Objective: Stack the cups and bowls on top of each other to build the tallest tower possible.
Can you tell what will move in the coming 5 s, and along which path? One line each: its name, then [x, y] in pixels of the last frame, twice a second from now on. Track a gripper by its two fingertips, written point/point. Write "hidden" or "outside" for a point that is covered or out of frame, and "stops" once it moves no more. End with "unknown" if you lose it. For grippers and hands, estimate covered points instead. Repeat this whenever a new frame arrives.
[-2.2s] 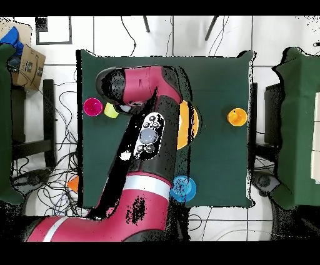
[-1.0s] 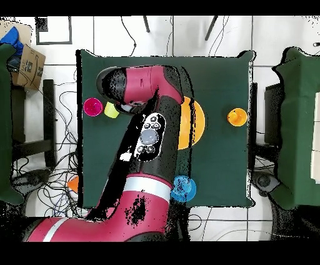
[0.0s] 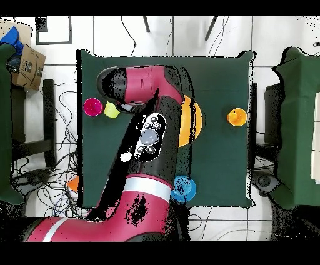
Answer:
large orange bowl: [176, 120] [176, 121] [174, 123] [166, 122] [166, 119] [166, 119] [166, 119] [162, 121] [163, 123] [163, 125] [165, 126]
gripper: [158, 103]/[158, 103] [158, 104]/[158, 104] [158, 104]/[158, 104] [157, 101]/[157, 101] [156, 98]/[156, 98] [156, 97]/[156, 97] [156, 98]/[156, 98] [152, 99]/[152, 99] [149, 101]/[149, 101] [149, 105]/[149, 105] [150, 104]/[150, 104]

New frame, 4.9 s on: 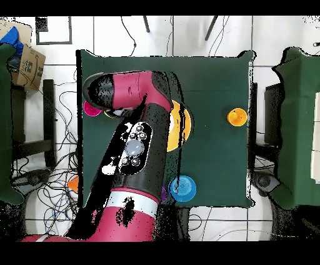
large orange bowl: [165, 126] [166, 127] [168, 128] [168, 128] [170, 128] [170, 128] [170, 128] [172, 130] [174, 131] stops
gripper: [150, 104]/[150, 104] [152, 106]/[152, 106] [153, 108]/[153, 108] [153, 108]/[153, 108] [155, 109]/[155, 109] [156, 108]/[156, 108] [155, 108]/[155, 108] [154, 108]/[157, 110] [152, 107]/[160, 113] stops

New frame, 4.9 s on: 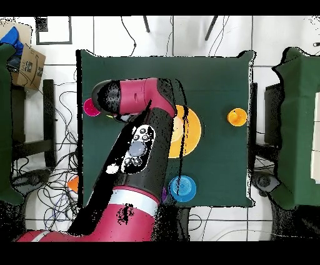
large orange bowl: [174, 131] [175, 132] [177, 134] [178, 134] [197, 151] [196, 154] stops
small blue bowl: hidden hidden hidden hidden [189, 143] [185, 141] stops
gripper: [152, 107]/[160, 113] [152, 109]/[160, 115] [152, 114]/[159, 120] [151, 113]/[159, 120] [151, 113]/[159, 120] [152, 102]/[159, 108] [151, 95]/[160, 101] [153, 97]/[161, 103] [155, 106]/[163, 112] [157, 107]/[165, 113] [158, 107]/[166, 113]

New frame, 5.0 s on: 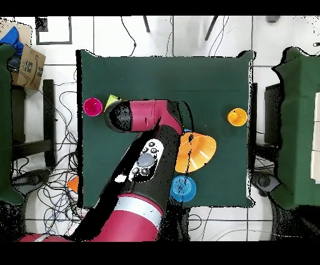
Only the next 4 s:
gripper: [158, 107]/[166, 113] [159, 107]/[167, 114] [164, 104]/[171, 111] [168, 108]/[175, 115] [168, 109]/[175, 115] [167, 105]/[175, 112] [167, 106]/[175, 113] [170, 112]/[170, 112] [168, 110]/[172, 113]

